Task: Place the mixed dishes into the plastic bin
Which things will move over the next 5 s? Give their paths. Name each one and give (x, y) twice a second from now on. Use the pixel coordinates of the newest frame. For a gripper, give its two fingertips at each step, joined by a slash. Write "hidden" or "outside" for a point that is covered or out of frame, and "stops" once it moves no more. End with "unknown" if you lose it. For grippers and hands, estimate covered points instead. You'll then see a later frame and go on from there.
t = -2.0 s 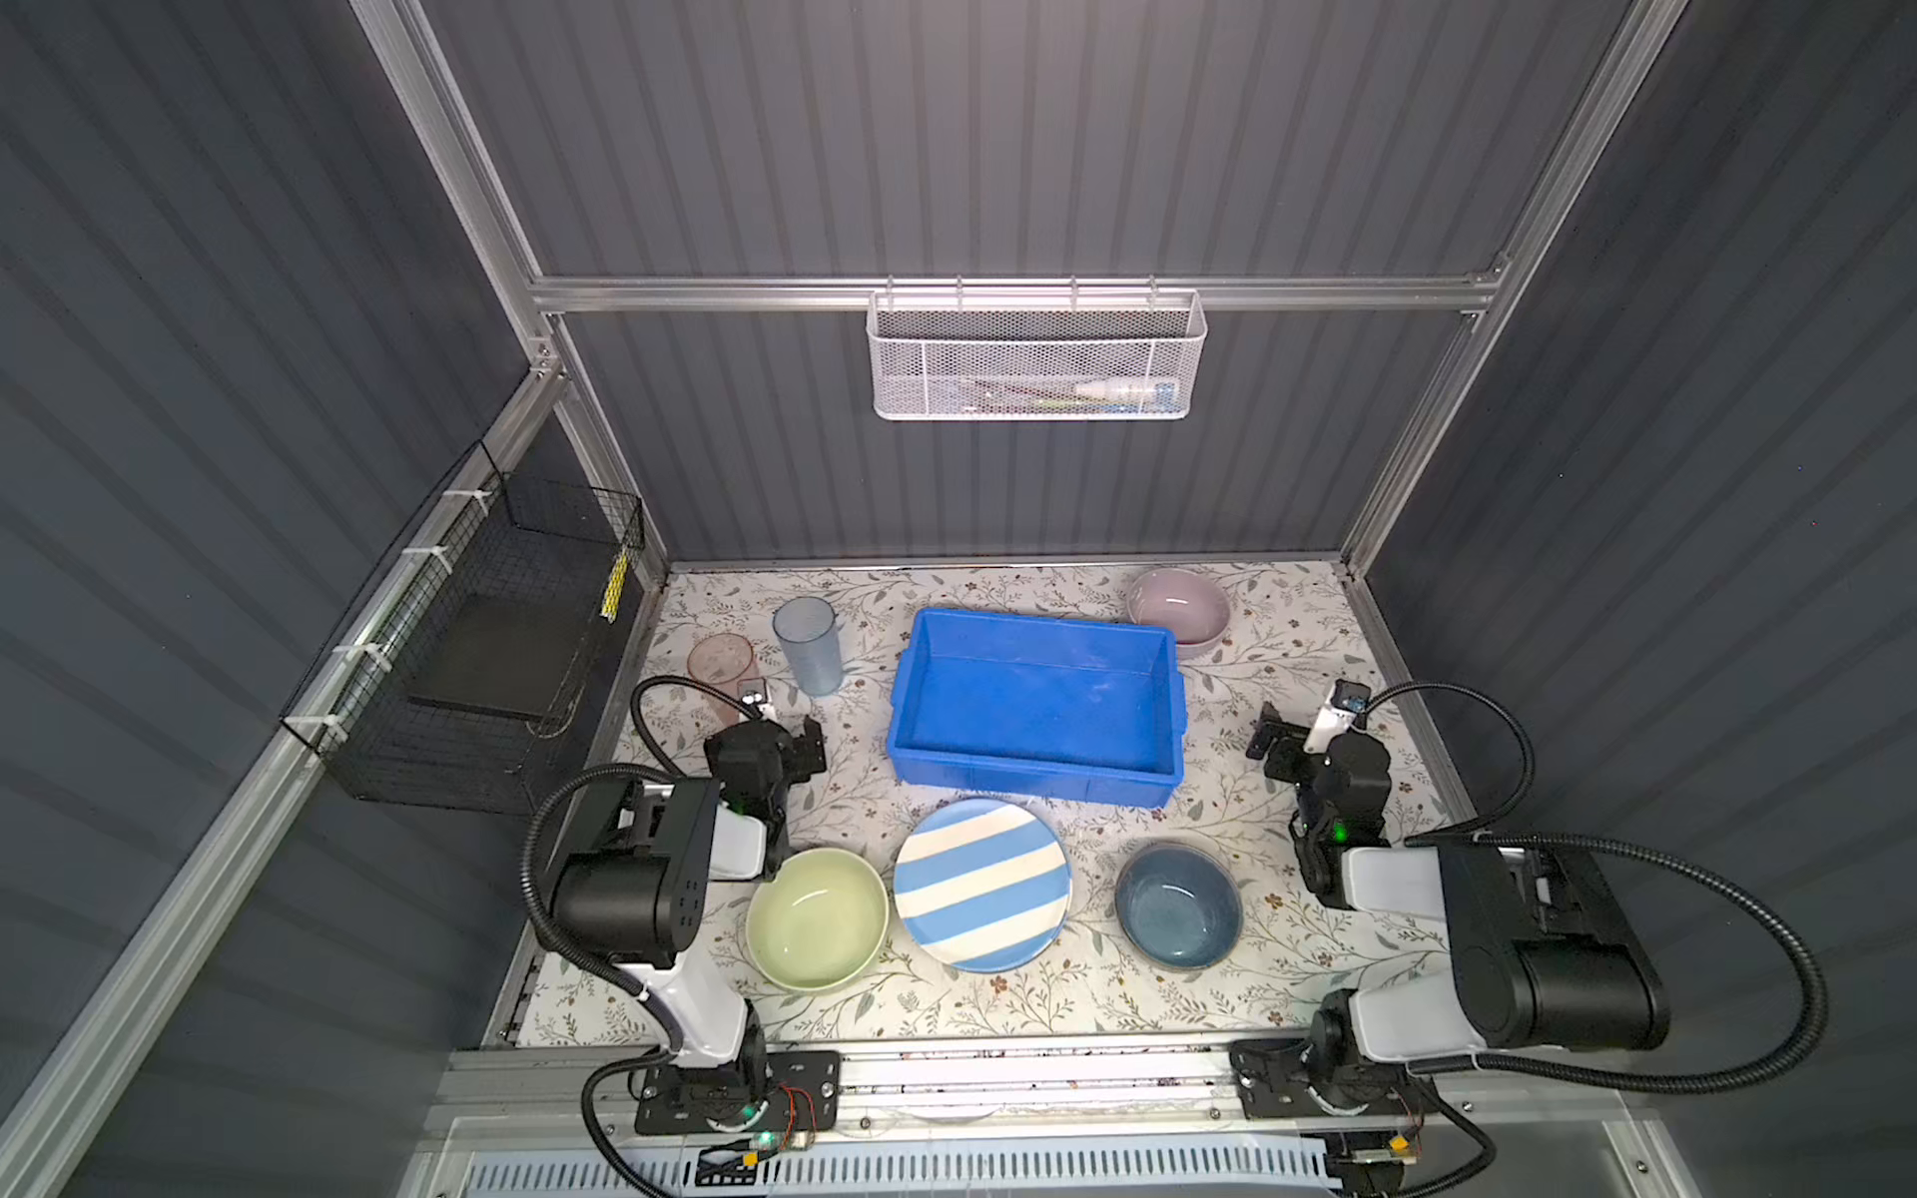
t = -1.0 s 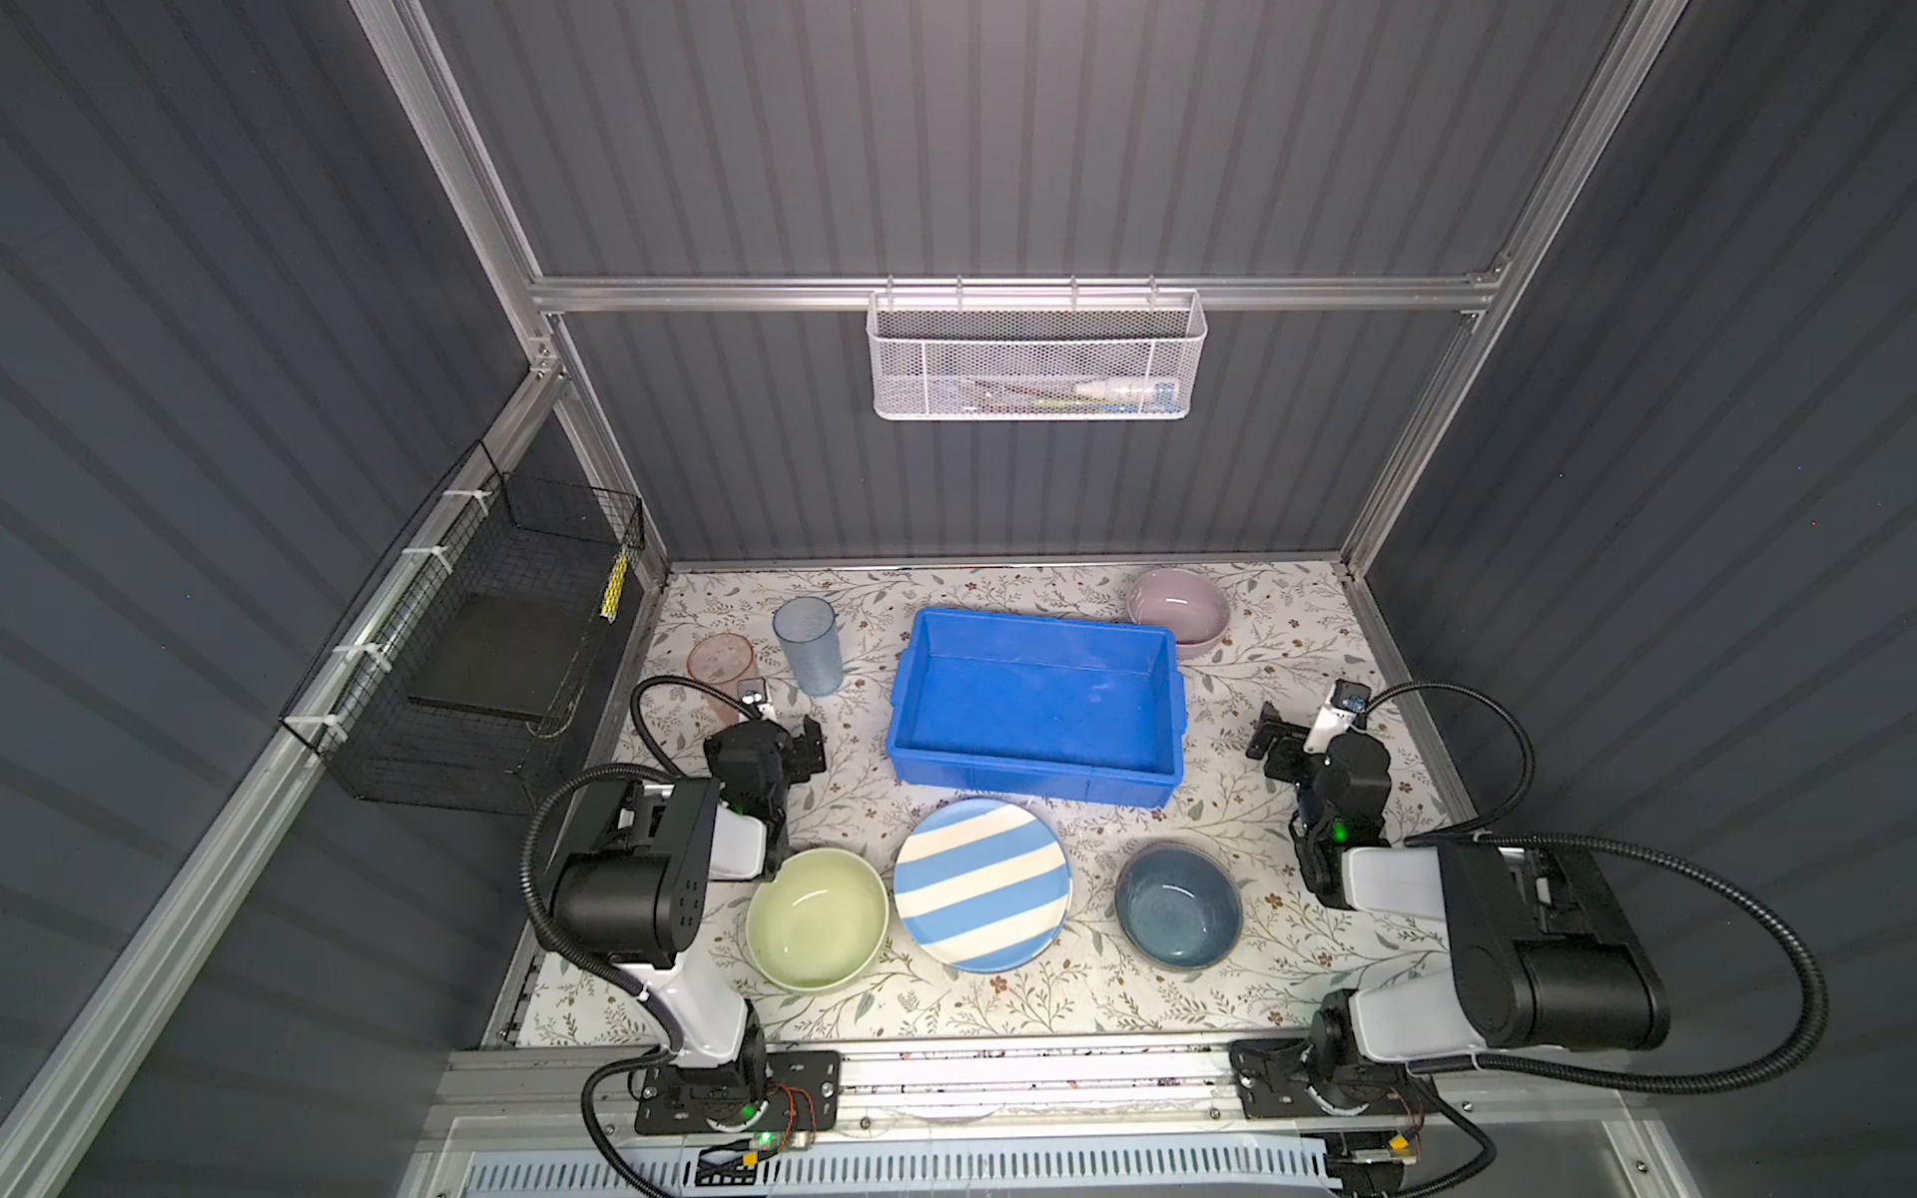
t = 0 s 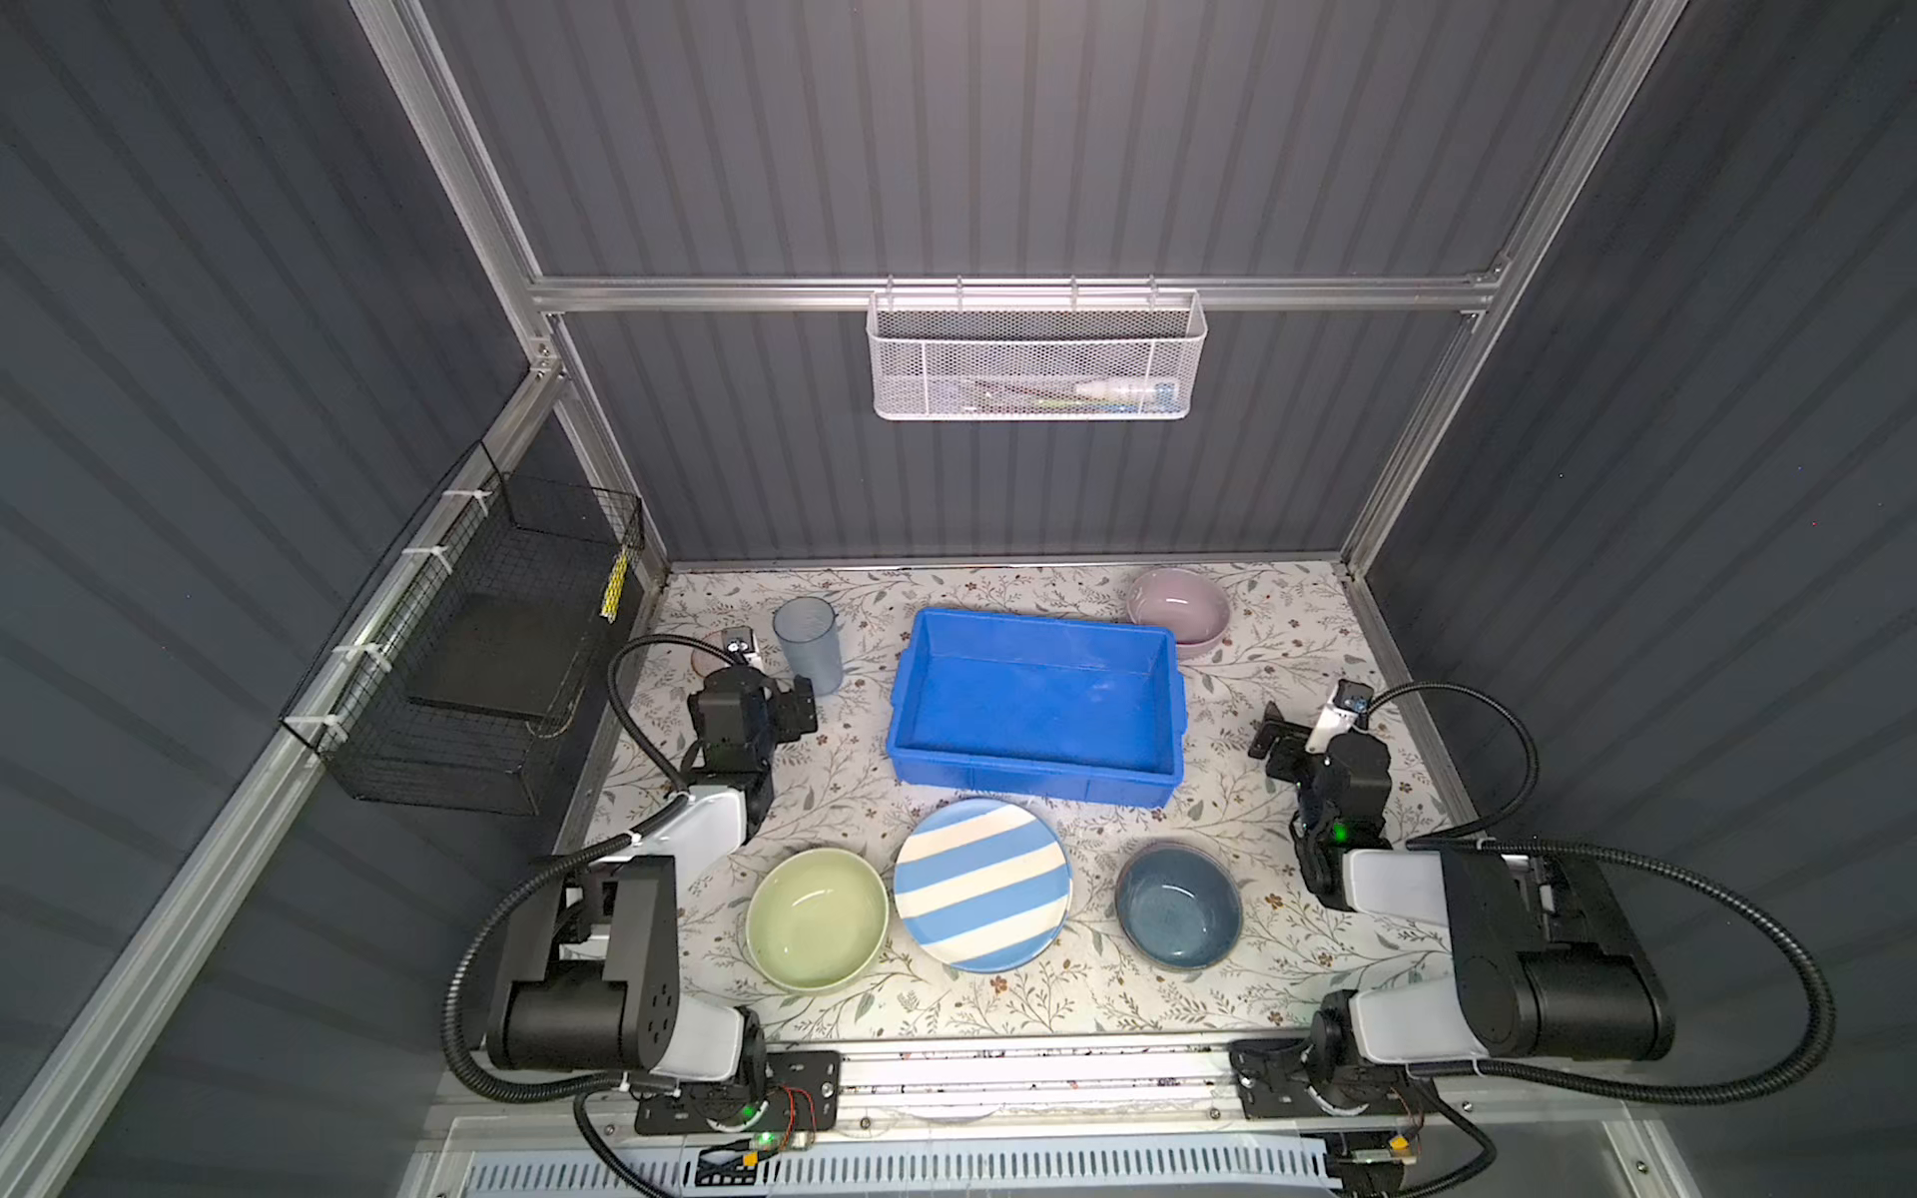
robot's left gripper: (722, 689)/(796, 680) (760, 684)/(835, 686) (792, 683)/(866, 689) (845, 750)/(900, 752) (868, 798)/(914, 800) (886, 824)/(916, 826) (895, 834)/(919, 836) stops
robot's right gripper: (1270, 707)/(1343, 723) (1278, 672)/(1354, 688) (1267, 669)/(1339, 690) (1183, 753)/(1233, 772) (1132, 822)/(1177, 836) (1081, 846)/(1120, 855) (1055, 855)/(1087, 863) (1046, 871)/(1075, 878) stops

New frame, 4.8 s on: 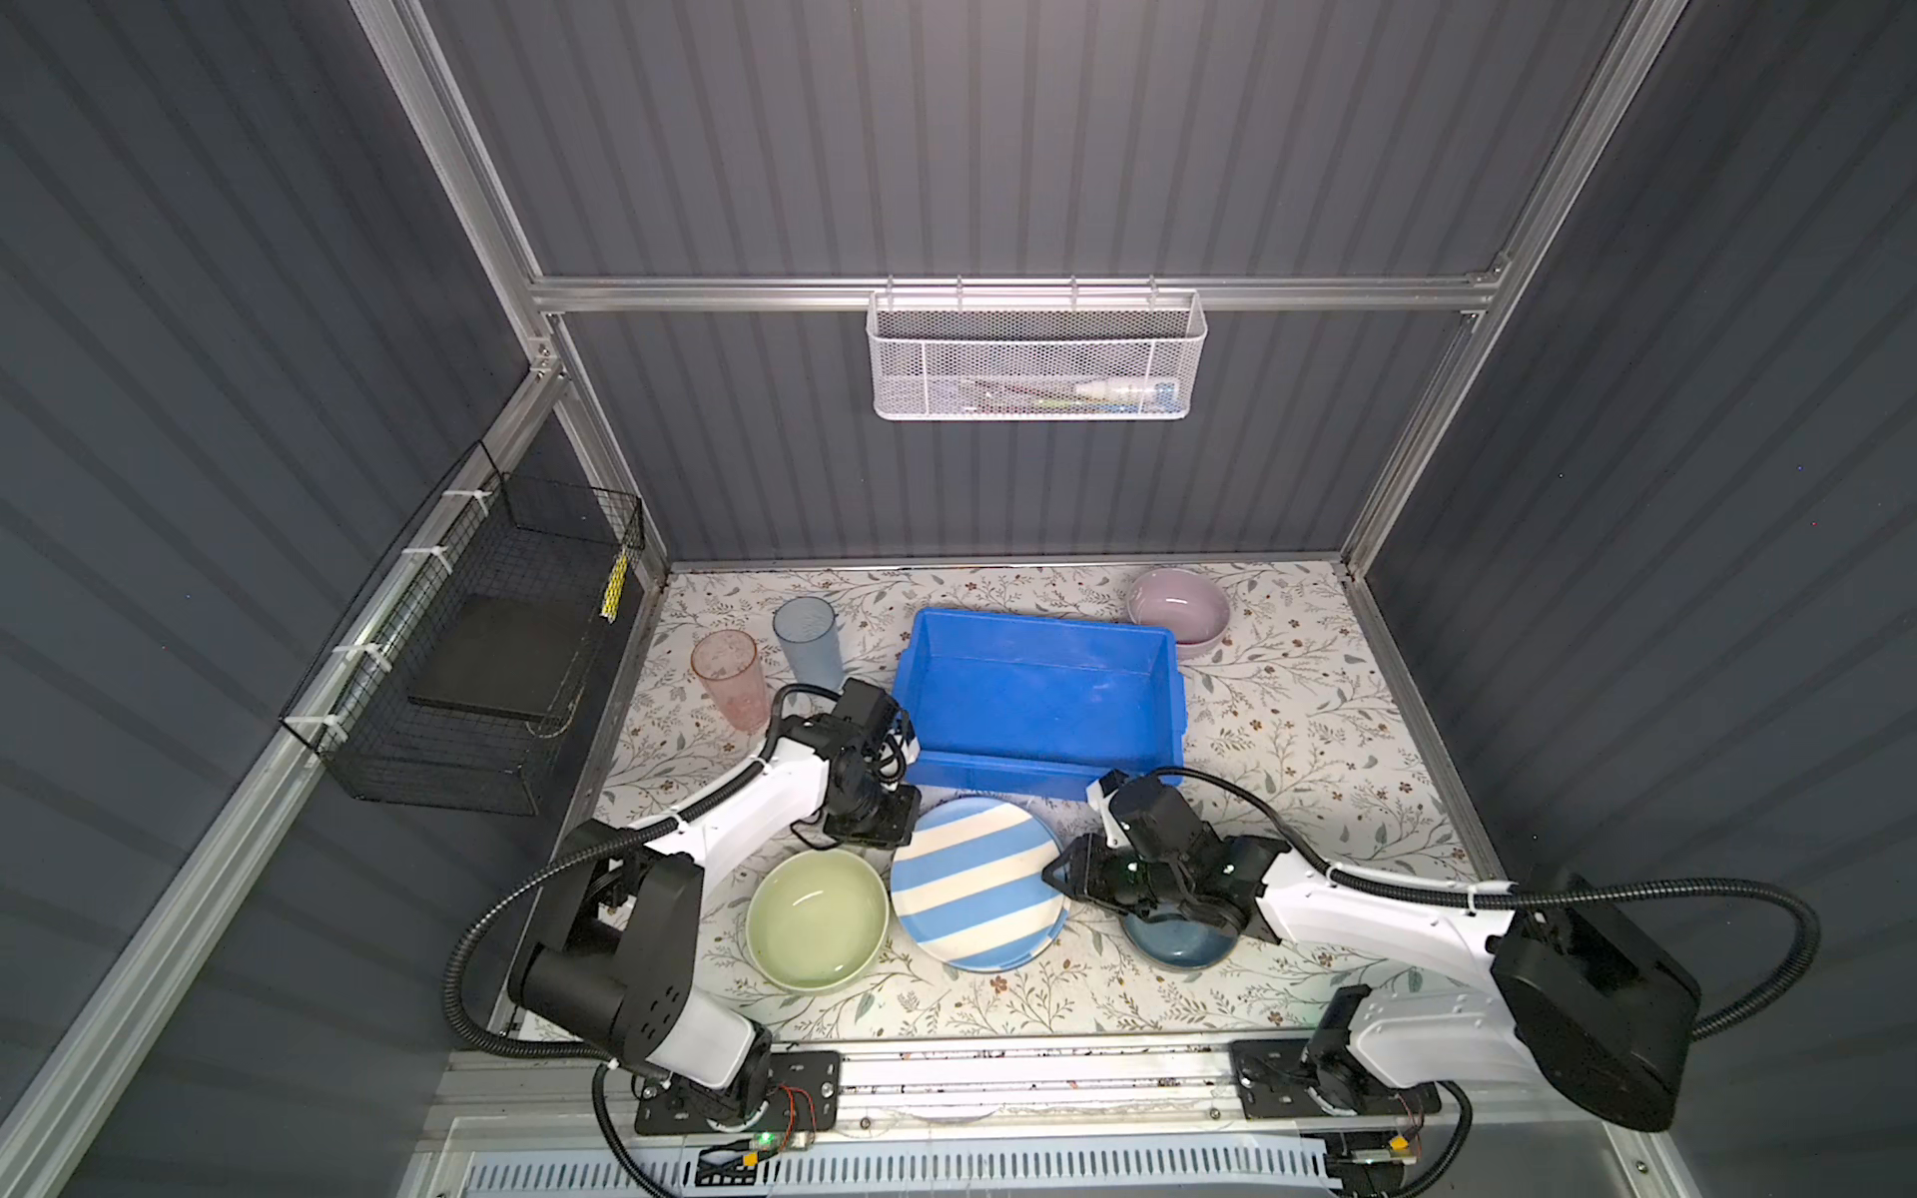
blue and white striped plate: (977, 881) (985, 876) (994, 872) (1003, 867) (1028, 821) (1047, 752) (1040, 692) (1020, 679) (1001, 688) stops
robot's left gripper: (907, 841)/(910, 842) (916, 838)/(917, 838) (927, 837)/(927, 837) (917, 841)/(922, 841) (897, 806)/(922, 810) (880, 756)/(909, 759) (864, 725)/(886, 726) (881, 721)/(899, 723) (892, 731)/(903, 732) stops
robot's right gripper: (1043, 876)/(1061, 882) (1036, 860)/(1052, 864) (1035, 858)/(1044, 860) (1045, 847)/(1047, 848) (1062, 822)/(1064, 822) (1095, 724)/(1097, 724) (1085, 670)/(1087, 671) (1055, 657)/(1057, 658) (1034, 680)/(1036, 681) (1014, 675)/(1024, 681) (1006, 673)/(1029, 682)

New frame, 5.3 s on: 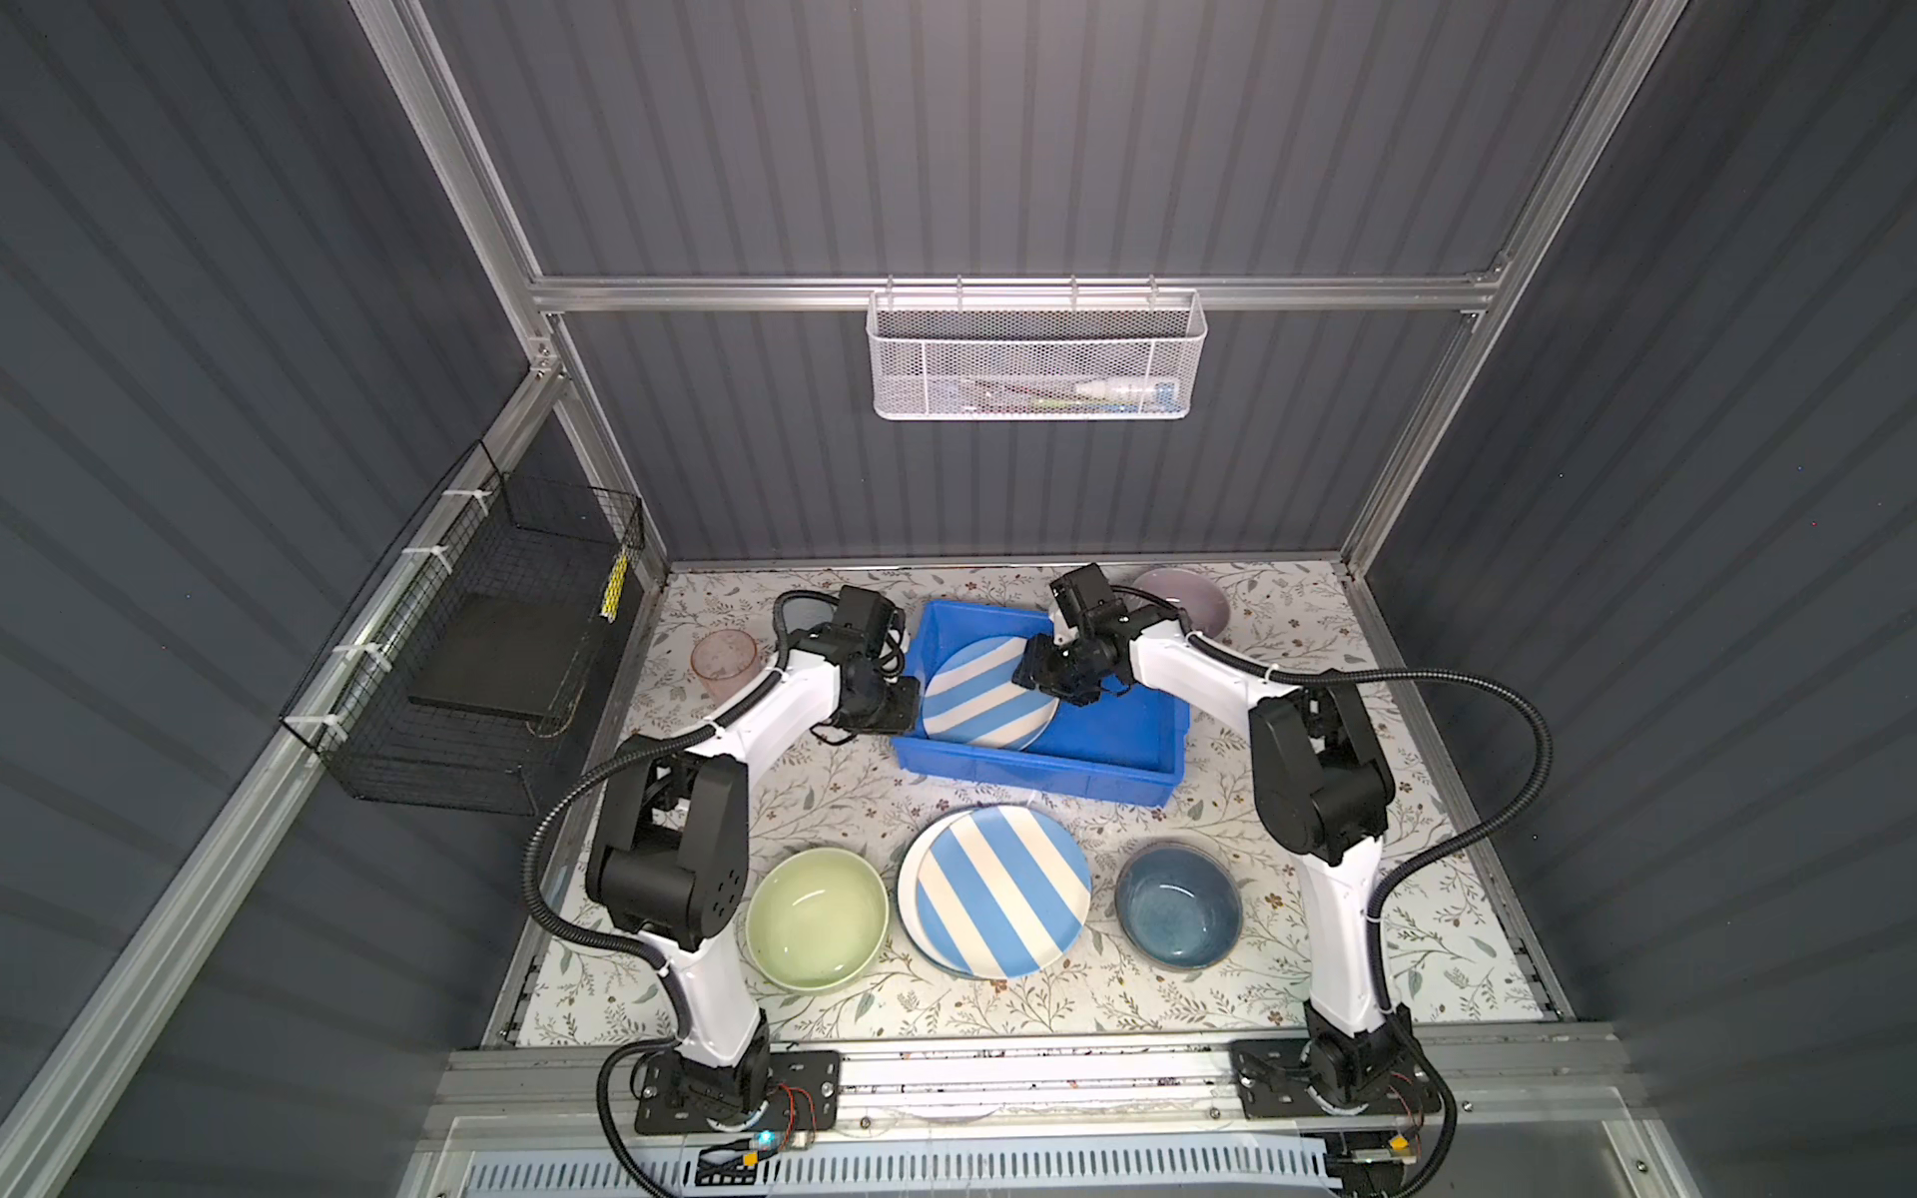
robot's left gripper: (901, 721)/(910, 721) (900, 720)/(910, 720) (899, 719)/(909, 719) (898, 713)/(909, 714) (895, 710)/(909, 710) (879, 700)/(914, 702) (889, 742)/(923, 743) (911, 811)/(940, 814) (915, 837)/(939, 839) (920, 849)/(940, 851) (922, 857)/(939, 858)
robot's right gripper: (1013, 680)/(1042, 690) (1014, 686)/(1049, 695) (1015, 690)/(1052, 700) (1015, 695)/(1055, 705) (1020, 698)/(1063, 707) (1031, 695)/(1076, 702) (1056, 710)/(1106, 714) (1065, 798)/(1113, 797) (1061, 824)/(1104, 824) (1053, 837)/(1089, 837) (1045, 841)/(1076, 841)

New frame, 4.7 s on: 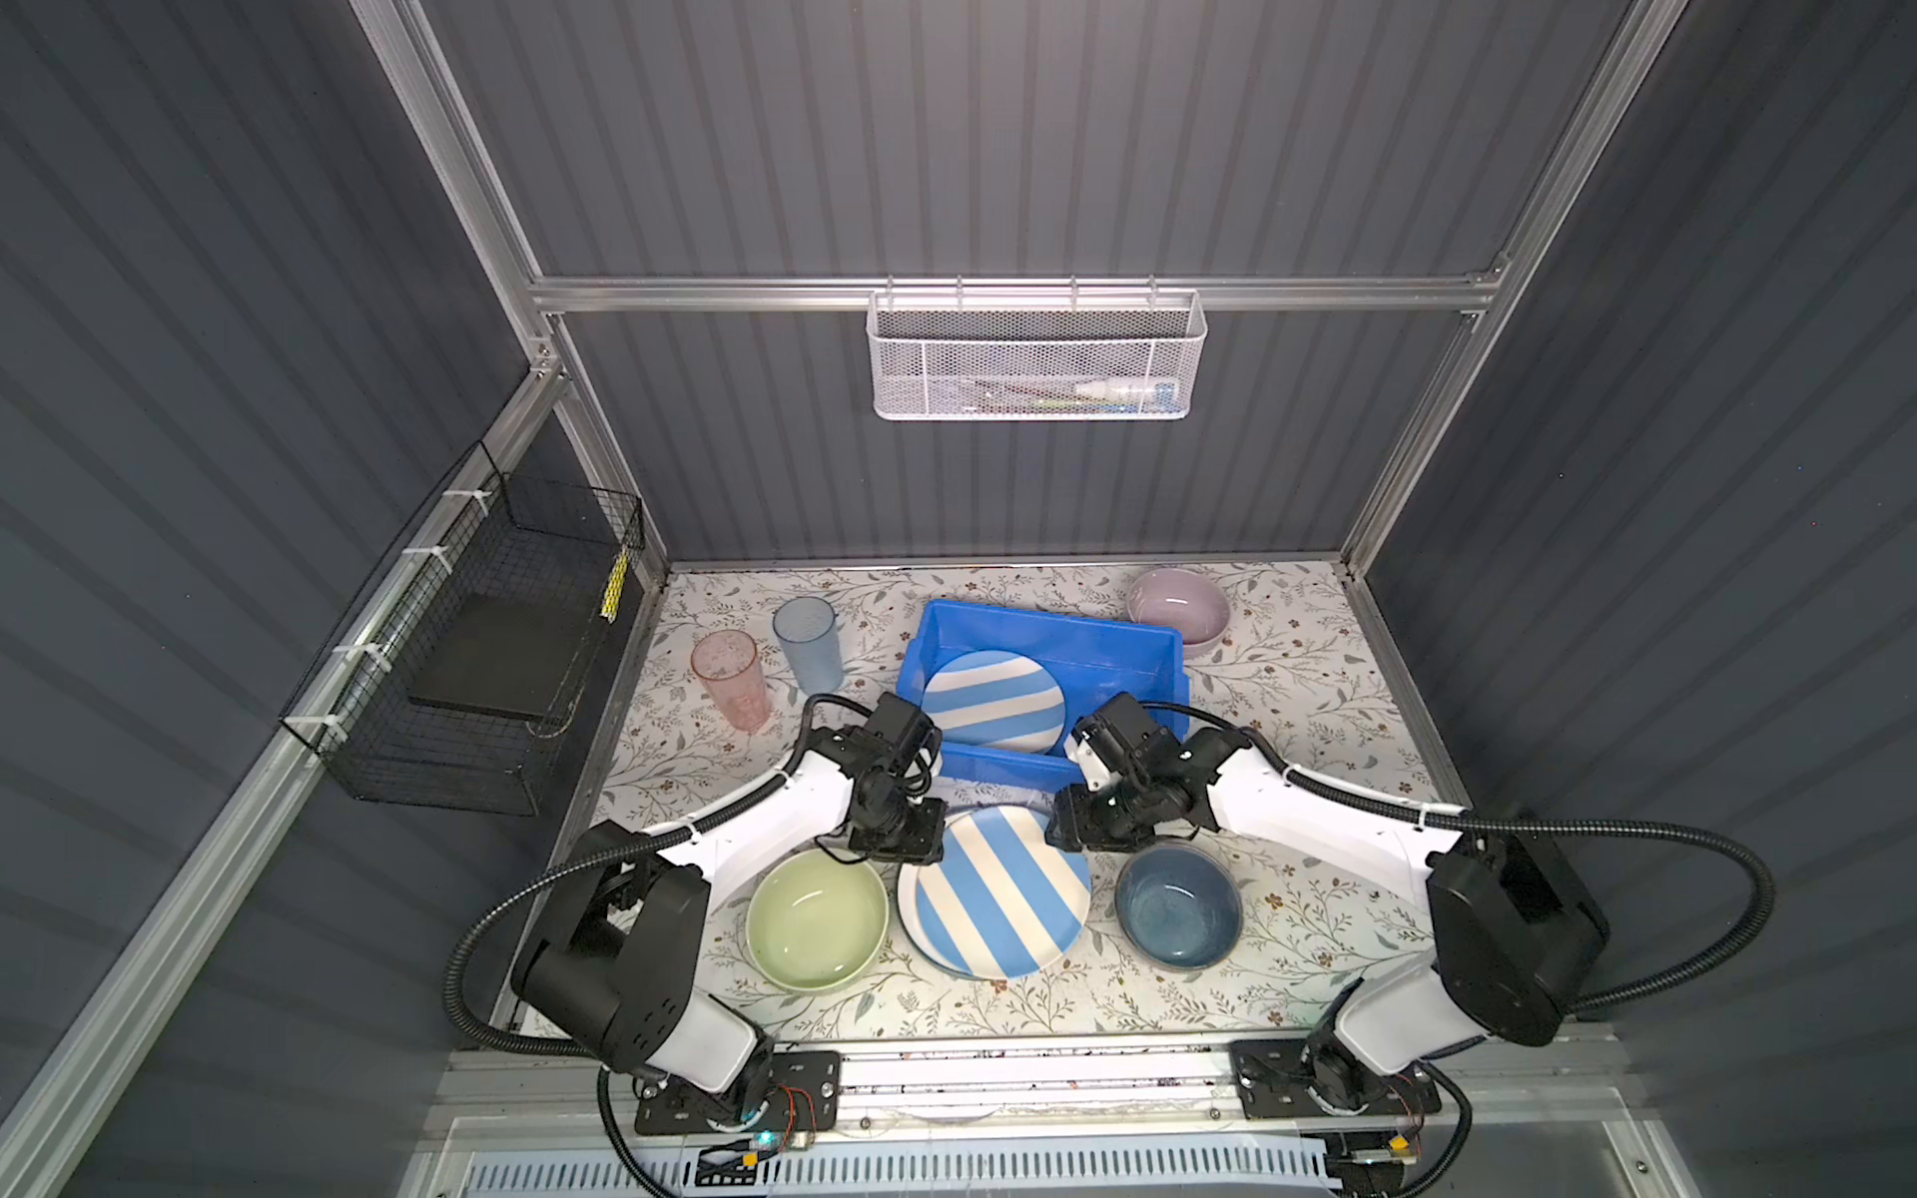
blue and white striped plate: (1000, 890) (1002, 891) (1003, 892) (1003, 891) (1003, 890) (1008, 888) (1019, 878) (1033, 786) (1047, 695) (1033, 671) (1017, 679)
robot's left gripper: (922, 854)/(941, 855) (924, 858)/(941, 860) (927, 859)/(943, 861) (934, 859)/(949, 861) (933, 857)/(951, 860) (923, 826)/(954, 830) (900, 775)/(939, 779) (877, 734)/(919, 737) (882, 720)/(918, 723) stops
robot's right gripper: (1048, 839)/(1082, 839) (1046, 848)/(1076, 848) (1052, 853)/(1075, 854) (1048, 842)/(1058, 844) (1046, 839)/(1048, 840) (1051, 839)/(1052, 839) (1055, 825)/(1056, 825) (1066, 743)/(1067, 744) (1092, 649)/(1093, 650) (1074, 632)/(1075, 633) (1058, 639)/(1059, 640)

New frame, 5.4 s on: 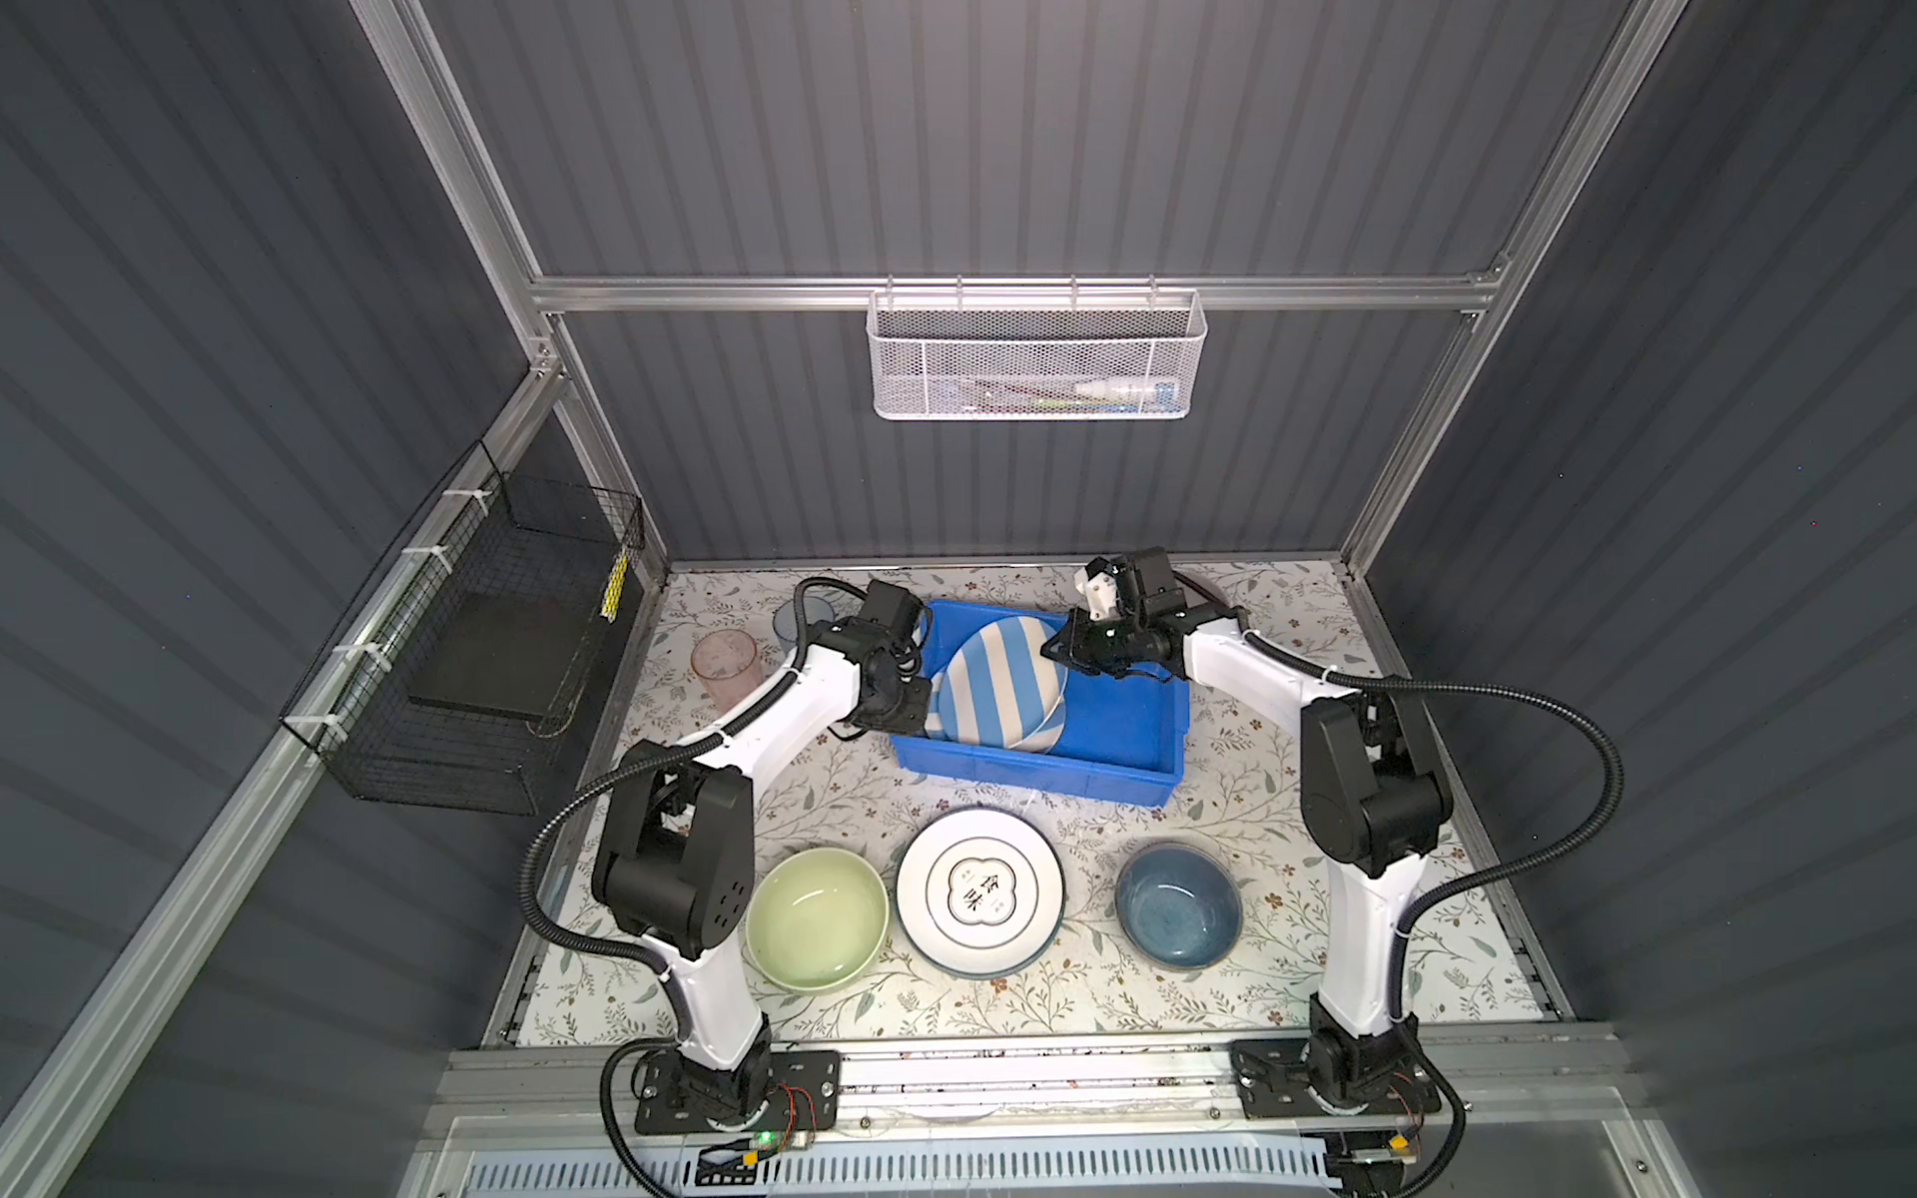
robot's left gripper: (896, 717)/(911, 719) (896, 718)/(910, 720) (896, 718)/(910, 720) (896, 718)/(910, 720) (896, 718)/(910, 720) (895, 718)/(911, 720) (881, 710)/(917, 717) (879, 732)/(916, 741) (891, 798)/(919, 806) (896, 820)/(919, 826) (897, 833)/(916, 838)
robot's right gripper: (1042, 652)/(1043, 653) (1040, 660)/(1047, 663) (1044, 672)/(1061, 678) (1041, 687)/(1063, 695) (1035, 685)/(1060, 694) (1033, 686)/(1064, 695) (1041, 674)/(1075, 682) (1060, 705)/(1095, 709) (1064, 812)/(1095, 814) (1047, 861)/(1076, 862) (1048, 892)/(1076, 893)

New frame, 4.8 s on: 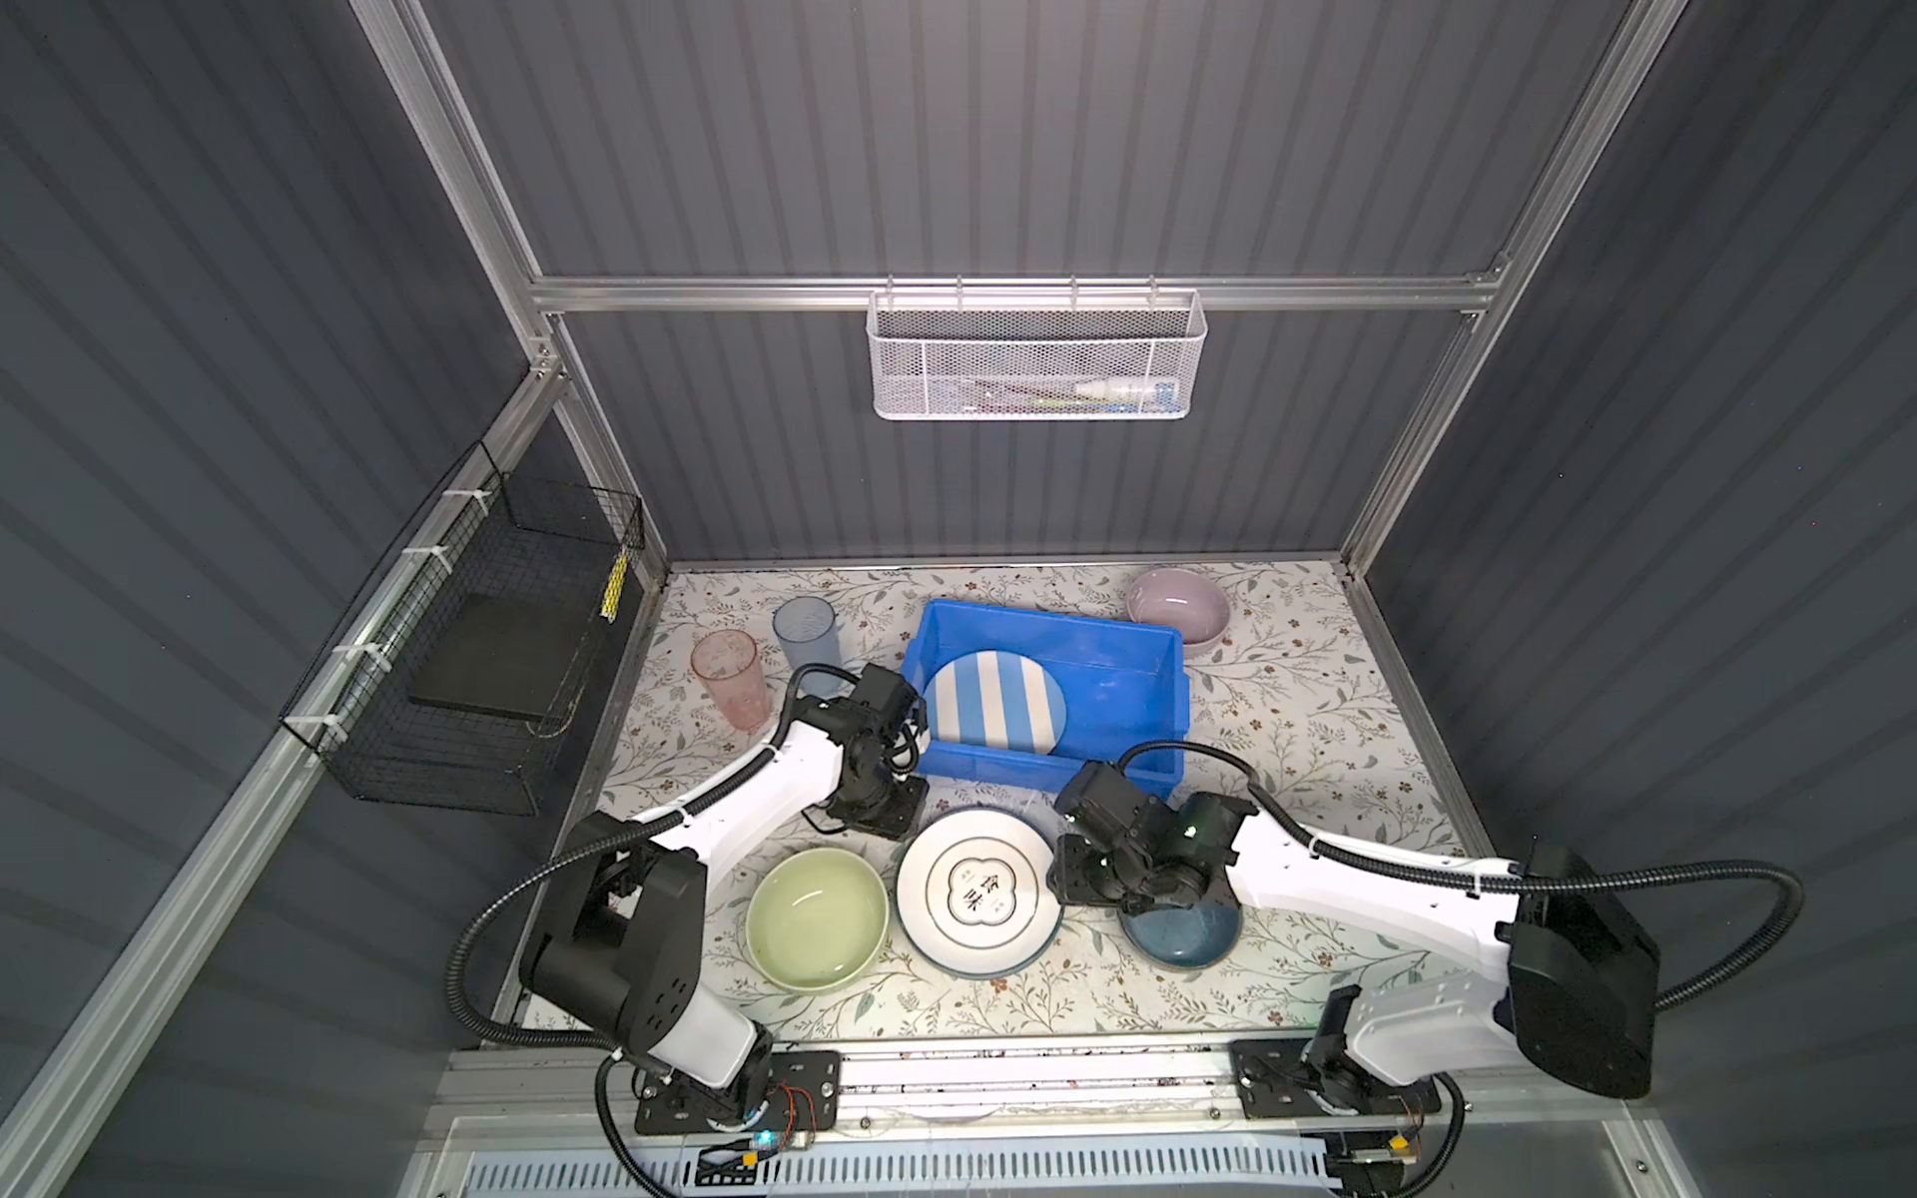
robot's right gripper: (1050, 881)/(1080, 883) (1045, 897)/(1071, 899) (1043, 905)/(1066, 907) (1044, 902)/(1064, 905) (1049, 893)/(1064, 898) (1050, 874)/(1063, 878) (1051, 875)/(1061, 877) (1045, 864)/(1057, 867) (1039, 854)/(1048, 856) (1056, 857)/(1058, 858) (1062, 843)/(1064, 843)

